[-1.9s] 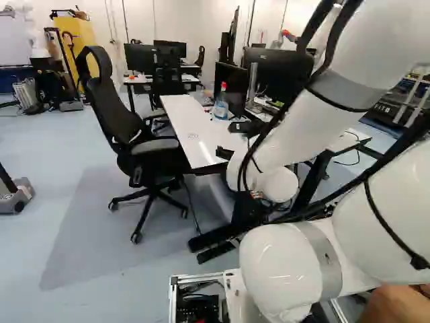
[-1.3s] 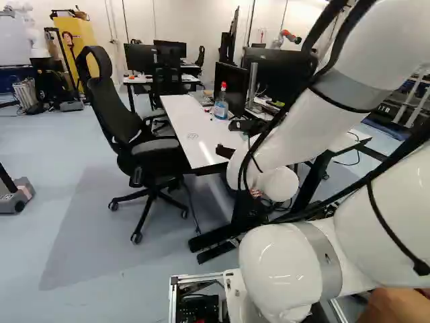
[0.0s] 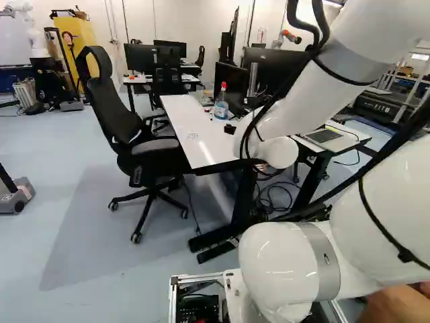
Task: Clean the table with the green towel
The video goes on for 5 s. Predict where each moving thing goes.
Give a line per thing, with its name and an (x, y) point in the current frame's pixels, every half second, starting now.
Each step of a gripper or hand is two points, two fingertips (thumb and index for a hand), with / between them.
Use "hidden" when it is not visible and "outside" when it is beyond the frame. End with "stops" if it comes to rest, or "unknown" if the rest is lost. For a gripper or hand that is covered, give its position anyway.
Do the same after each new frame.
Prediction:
human hand on the left: outside (429, 279)/(411, 271) (429, 279)/(411, 272) (429, 281)/(410, 275) (428, 285)/(409, 278) stops
robot's right gripper: (229, 127)/(258, 128) (235, 125)/(263, 127) (242, 123)/(269, 125) (245, 123)/(271, 126) (246, 125)/(272, 128) (247, 128)/(272, 131) (247, 129)/(271, 132) (248, 129)/(272, 133) (248, 132)/(272, 135) (249, 134)/(273, 137) (250, 135)/(273, 138)

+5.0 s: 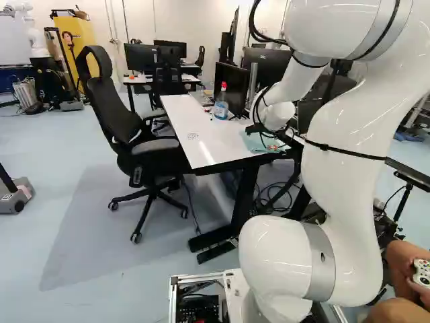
robot's right gripper: (250, 135)/(273, 138) (250, 136)/(273, 139) (249, 137)/(273, 140) (249, 137)/(273, 140) (250, 138)/(272, 140) (259, 140)/(261, 140) (260, 140)/(260, 140) (260, 137)/(261, 137) (262, 131)/(263, 132) (262, 130)/(263, 130) (261, 126)/(262, 126)

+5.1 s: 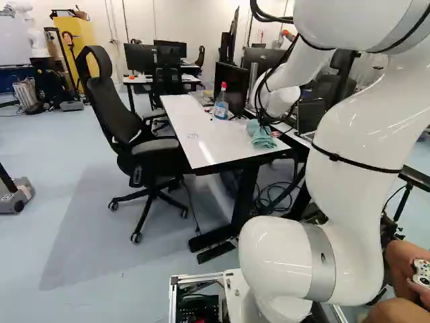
green towel: (261, 135) (257, 135) (251, 132) (245, 128) (238, 126) (232, 124) (226, 122) (220, 119) (214, 118) (208, 117) (205, 116)
human hand on the left: (427, 288)/(408, 280) (427, 288)/(408, 280) (427, 288)/(408, 280) (427, 288)/(408, 280) (427, 288)/(408, 280) (427, 288)/(408, 280) (427, 288)/(408, 280) (427, 288)/(408, 280) (425, 275)/(402, 278) (415, 265)/(392, 269) (414, 264)/(391, 269)
human hand on the right: outside outside outside outside outside outside outside outside (424, 264)/(409, 256) (417, 256)/(400, 250) (415, 256)/(398, 250)
robot's right gripper: (261, 125)/(262, 125) (256, 126)/(257, 127) (251, 122)/(251, 122) (245, 118)/(246, 118) (239, 115)/(240, 115) (233, 115)/(233, 115) (226, 113)/(227, 113) (219, 111)/(220, 111) (213, 110)/(214, 110) (208, 108)/(208, 108) (205, 108)/(205, 108)

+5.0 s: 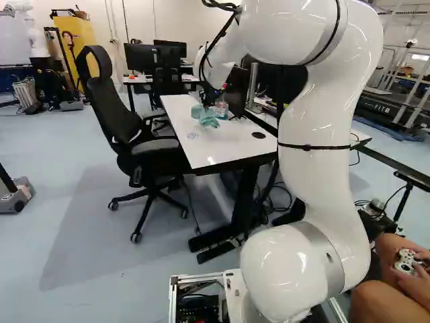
green towel: (205, 116) (205, 119) (205, 124) (205, 125) (205, 127) stops
robot's right gripper: (205, 108)/(205, 108) (204, 111)/(205, 111) (204, 116)/(204, 116) (204, 117)/(204, 117) (204, 121)/(204, 121) (203, 123)/(204, 123) (204, 124)/(204, 124) (204, 127)/(205, 126) (205, 129)/(206, 129) stops

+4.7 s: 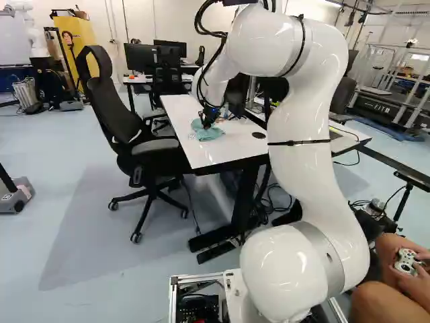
green towel: (206, 130) (206, 130) (203, 130) (198, 130) (193, 130) (192, 133) (196, 135) (203, 136) (206, 135) (207, 133) (207, 131)
robot's right gripper: (205, 130)/(206, 130) (205, 130)/(206, 130) (201, 127)/(202, 127) (193, 126)/(194, 126) (187, 128)/(187, 128) (186, 132)/(187, 132) (192, 135)/(192, 135) (201, 136)/(202, 136) (210, 135)/(211, 135) (211, 132)/(212, 132) (207, 128)/(208, 128)

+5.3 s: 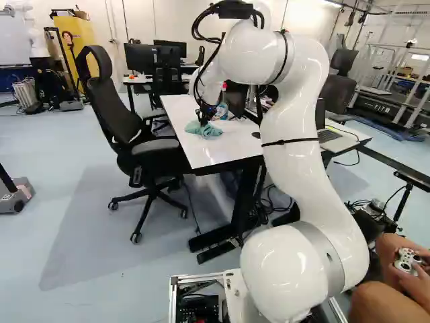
green towel: (204, 129) (197, 129) (190, 132) (193, 135) (196, 137) (200, 139) (207, 137) (209, 133) stops
robot's right gripper: (202, 127)/(203, 127) (194, 127)/(194, 127) (187, 129)/(188, 129) (186, 133)/(187, 133) (192, 136)/(193, 136) (202, 137)/(202, 136) (209, 134)/(210, 134) (210, 130)/(210, 130) (206, 127)/(206, 127) (206, 125)/(206, 125) (207, 123)/(208, 123)

